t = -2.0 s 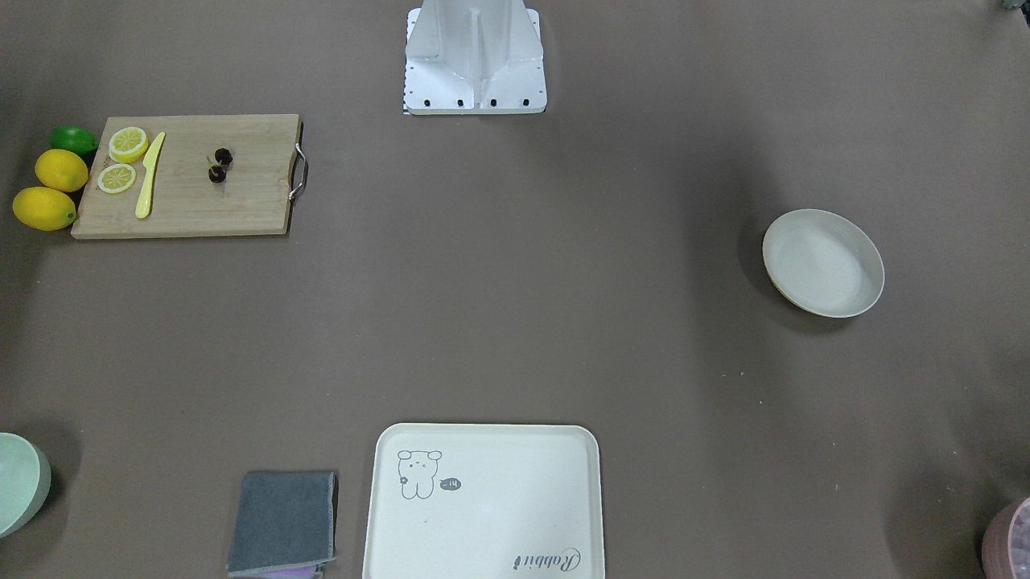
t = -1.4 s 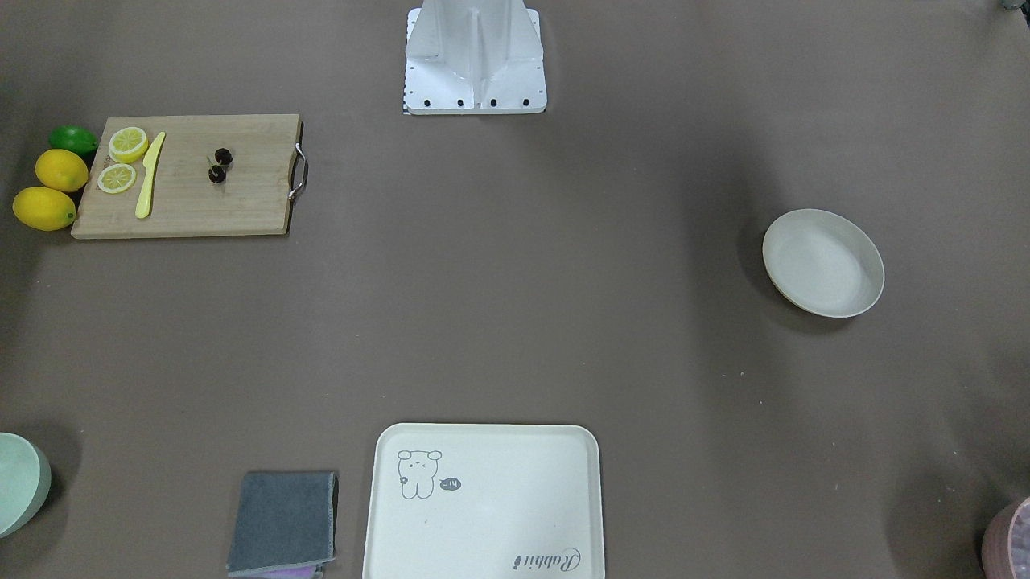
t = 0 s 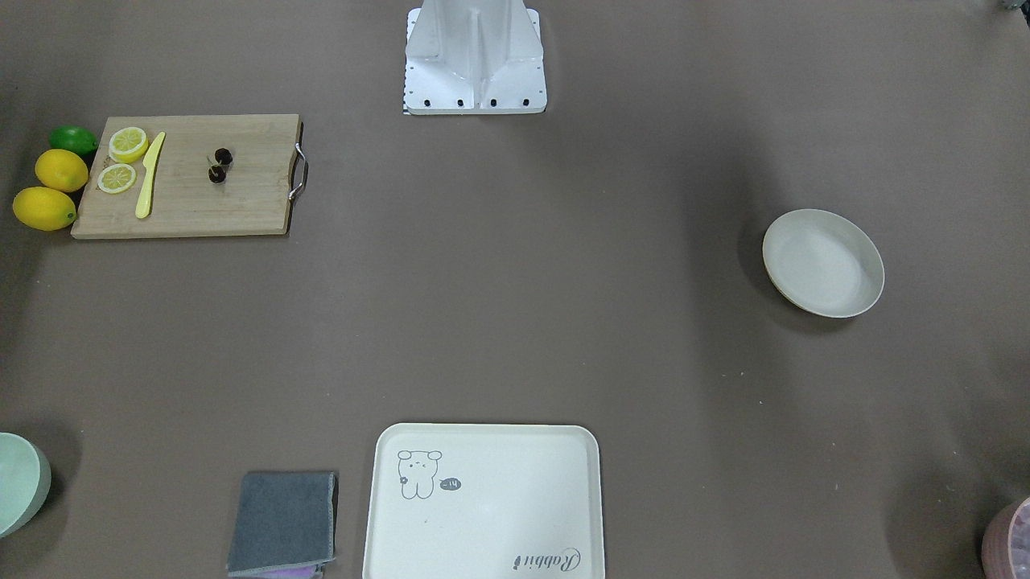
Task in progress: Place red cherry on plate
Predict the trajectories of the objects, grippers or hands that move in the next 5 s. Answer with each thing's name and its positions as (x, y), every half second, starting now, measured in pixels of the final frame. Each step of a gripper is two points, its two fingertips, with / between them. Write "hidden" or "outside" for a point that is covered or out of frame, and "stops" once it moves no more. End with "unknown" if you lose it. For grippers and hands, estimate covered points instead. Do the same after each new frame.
white round plate: (824, 262) (824, 262) (824, 262) (824, 262) (824, 262) (824, 262) (824, 262) (819, 257) (801, 267) (773, 290) (676, 302)
robot's left gripper: outside outside outside (951, 291)/(897, 282) (934, 285)/(887, 272) (917, 275)/(874, 261) (898, 275)/(859, 261) (874, 271)/(869, 270) (867, 261)/(865, 260) (863, 292)/(861, 291) (739, 312)/(737, 311)

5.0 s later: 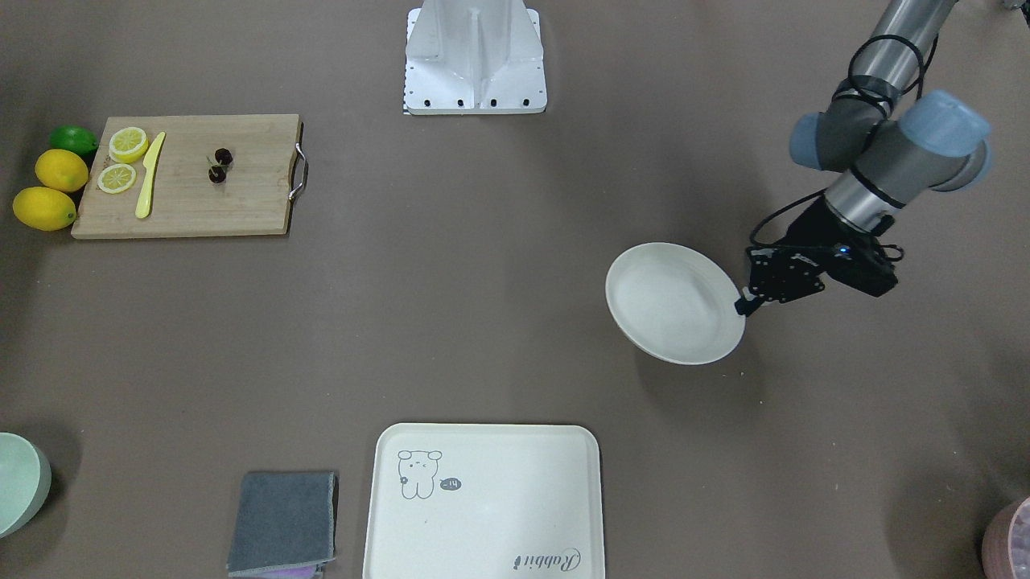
white round plate: (676, 302) (534, 273) (478, 249) stops
pair of dark red cherries: (219, 166) (219, 166) (219, 166) (219, 166) (219, 166) (219, 166) (219, 166) (219, 166) (219, 166) (219, 166) (255, 178)
robot's left gripper: (739, 312)/(737, 311) (595, 275)/(593, 274) (543, 251)/(541, 250) (542, 249)/(539, 248) (556, 254)/(534, 250) (608, 279)/(555, 272) (649, 297)/(594, 293) (685, 307)/(627, 302) (698, 310)/(640, 306) stops
robot's right gripper: outside outside outside outside (119, 243)/(54, 243) (208, 224)/(148, 226) (216, 191)/(160, 194) (236, 178)/(184, 180) (246, 169)/(196, 170) (232, 172)/(207, 172) (220, 170)/(219, 170)

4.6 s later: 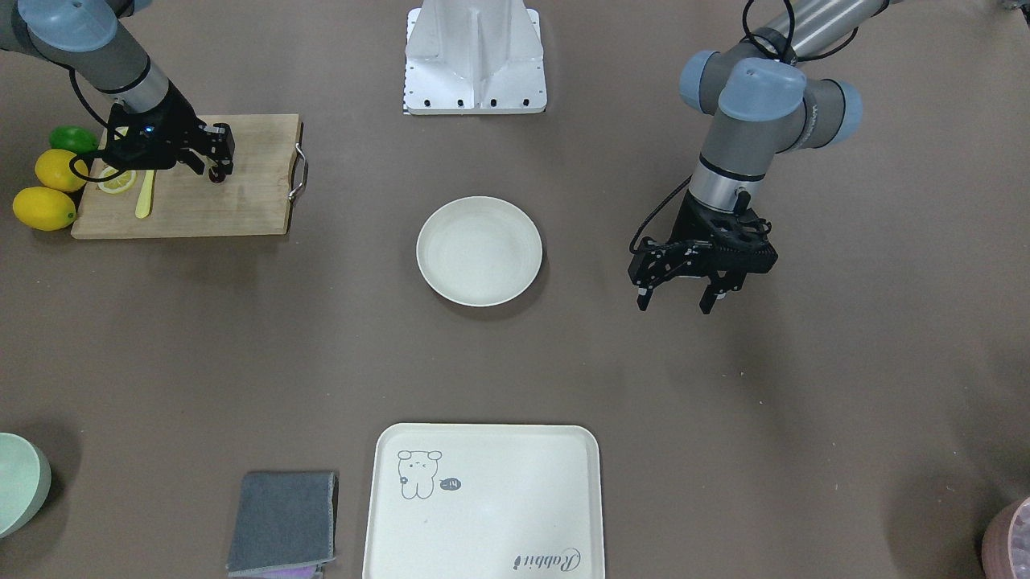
pair of dark red cherries: (219, 166) (260, 180) (302, 194) (385, 233) (440, 251) (470, 248) stops
robot's left gripper: (701, 311)/(643, 308) (703, 312)/(645, 308) (766, 321)/(705, 317) (857, 319)/(793, 316) (922, 313)/(857, 314) (935, 313)/(870, 315) (937, 313)/(871, 315) (948, 305)/(884, 306) (1019, 283)/(954, 279) outside outside
robot's right gripper: (229, 172)/(209, 172) (221, 170)/(220, 170) (282, 192)/(281, 192) (390, 242)/(388, 242) (460, 256)/(458, 256) (479, 251)/(476, 251) (513, 251)/(477, 254) (435, 230)/(373, 233) (218, 244)/(145, 246) outside outside

